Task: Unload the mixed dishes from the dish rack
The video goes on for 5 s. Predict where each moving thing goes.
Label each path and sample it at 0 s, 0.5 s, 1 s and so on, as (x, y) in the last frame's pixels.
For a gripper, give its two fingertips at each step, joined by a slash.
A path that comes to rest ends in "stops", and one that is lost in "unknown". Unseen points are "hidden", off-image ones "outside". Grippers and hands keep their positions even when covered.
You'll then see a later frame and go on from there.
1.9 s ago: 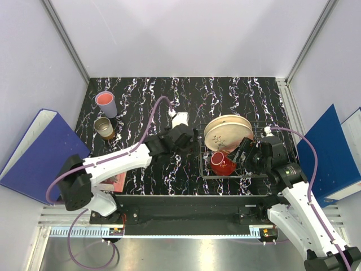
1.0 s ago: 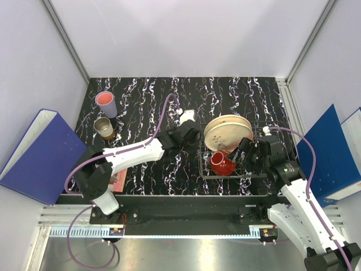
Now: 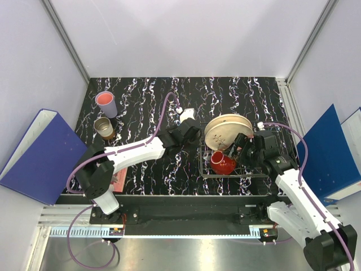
red bowl with cream interior: (223, 163) (223, 163) (218, 162) (212, 161) (213, 159) (219, 154) (224, 148) (225, 143) (216, 144) (206, 156) (191, 159)
robot's left gripper: (198, 142)/(198, 142) (198, 142)/(198, 142) (199, 142)/(199, 142) (198, 142)/(198, 142) (199, 142)/(199, 142) (200, 142)/(200, 142) (192, 144)/(202, 144) (173, 143)/(191, 141) (160, 140)/(179, 138) (150, 126)/(170, 128) (167, 133)/(182, 141)
robot's right gripper: (224, 152)/(237, 160) (223, 151)/(236, 158) (222, 152)/(234, 158) (220, 155)/(224, 157) (214, 154)/(217, 156) (213, 157)/(213, 157) (217, 147)/(217, 147) (222, 137)/(222, 137) (206, 153)/(206, 153) (204, 167)/(204, 167) (189, 173)/(189, 173)

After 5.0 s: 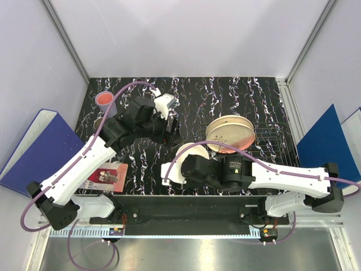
red bowl with cream interior: (192, 159) (187, 157) (184, 157) (180, 156) (173, 144) (163, 115) (154, 96) (148, 100) (142, 105) (138, 107) (138, 107)
robot's left gripper: (167, 133)/(182, 140) (169, 139)/(181, 147) (172, 147)/(181, 153) (176, 150)/(177, 150) (173, 148)/(173, 148) (152, 109)/(152, 109) (146, 97)/(146, 97) (139, 105)/(139, 105) (128, 111)/(128, 111) (123, 105)/(134, 97) (137, 78)/(154, 68)
robot's right gripper: (190, 173)/(190, 173) (184, 173)/(184, 173) (182, 171)/(182, 171) (181, 171)/(181, 171) (182, 168)/(186, 144) (189, 145)/(207, 126) (186, 145)/(206, 129) (182, 149)/(202, 133) (185, 153)/(205, 139) (185, 153)/(205, 140) (194, 138)/(216, 131)

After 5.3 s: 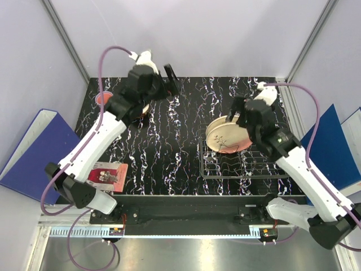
cream and pink plate: (230, 138) (230, 138) (230, 138) (230, 138) (230, 138) (230, 138) (230, 138) (230, 137) (229, 135) (225, 130) (208, 100)
robot's left gripper: (161, 88)/(180, 84) (163, 125)/(182, 124) (169, 134)/(188, 135) (167, 135)/(186, 137) (192, 114)/(205, 129) (210, 115)/(217, 134) (219, 122)/(223, 140) (221, 129)/(222, 134) (221, 131)/(222, 133) (214, 126)/(215, 128) (200, 99)/(202, 101)
robot's right gripper: (230, 110)/(251, 115) (228, 115)/(249, 119) (233, 115)/(250, 127) (231, 113)/(254, 111) (234, 114)/(256, 112) (230, 121)/(251, 119) (229, 124)/(250, 122) (230, 126)/(251, 124) (232, 125)/(253, 123) (235, 124)/(257, 121) (242, 122)/(264, 121)

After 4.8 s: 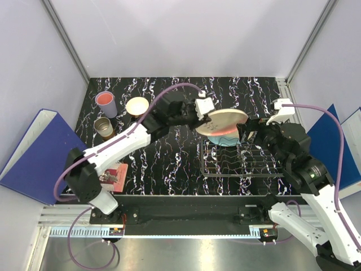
cream and pink plate: (222, 123) (189, 69) (181, 116) (182, 110) (180, 113) (175, 120) (161, 146) (149, 151) (143, 146) (144, 144) (147, 146)
robot's left gripper: (210, 116)/(211, 118) (171, 70)/(174, 71) (164, 118)/(165, 117) (164, 112)/(164, 112) (164, 117)/(164, 116) (158, 113)/(165, 106) (105, 111)/(118, 99) (100, 130)/(114, 117) (104, 132)/(118, 119) (109, 132)/(124, 121) (111, 131)/(126, 120)
robot's right gripper: (238, 124)/(259, 121) (241, 120)/(261, 119) (216, 111)/(227, 112) (204, 115)/(215, 118) (198, 113)/(200, 114) (200, 117)/(200, 118) (184, 138)/(184, 139) (166, 145)/(166, 145) (154, 135)/(155, 135) (158, 137)/(159, 137) (155, 135)/(164, 138)

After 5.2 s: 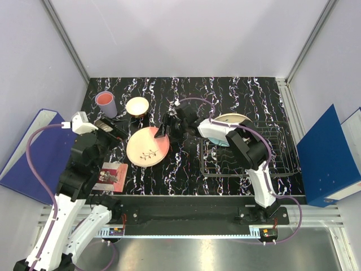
cream and blue plate: (230, 130) (230, 130) (230, 130) (230, 130) (230, 129) (231, 128) (230, 127) (226, 107) (219, 78) (191, 98) (185, 115)
robot's left gripper: (113, 131)/(128, 121) (116, 131)/(131, 120) (161, 117)/(177, 116) (204, 111)/(211, 129) (216, 107)/(222, 125) (223, 119)/(224, 120) (223, 118)/(223, 120) (226, 106)/(226, 108) (205, 72)/(207, 73) (164, 95)/(165, 94) (165, 107)/(165, 106)
robot's right gripper: (156, 137)/(167, 140) (159, 127)/(172, 130) (200, 98)/(217, 95) (218, 121)/(237, 118) (231, 124)/(249, 121) (227, 124)/(245, 122) (229, 125)/(248, 123) (234, 124)/(253, 123) (244, 122)/(261, 123) (239, 119)/(255, 121) (209, 119)/(222, 121)

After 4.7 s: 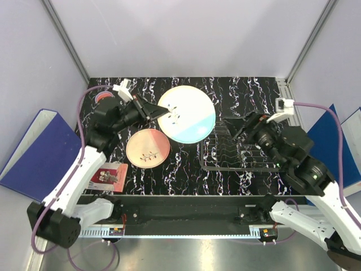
cream and blue plate: (186, 115) (185, 115) (182, 115) (183, 125) (165, 134) (153, 139) (146, 142) (148, 147) (147, 147) (149, 147) (154, 146)
robot's left gripper: (166, 109)/(167, 108) (166, 109)/(166, 109) (164, 112)/(165, 111) (151, 111)/(161, 105) (100, 113)/(115, 101) (103, 123)/(118, 111) (105, 126)/(122, 115) (108, 128)/(124, 117) (110, 129)/(126, 118) stops
robot's right gripper: (223, 118)/(238, 120) (203, 118)/(216, 120) (187, 117)/(197, 120) (192, 120)/(193, 120) (179, 133)/(180, 134) (158, 135)/(159, 136) (154, 137)/(155, 138) (156, 142)/(157, 143) (155, 142)/(156, 143) (151, 140)/(159, 145) (155, 139)/(166, 143)

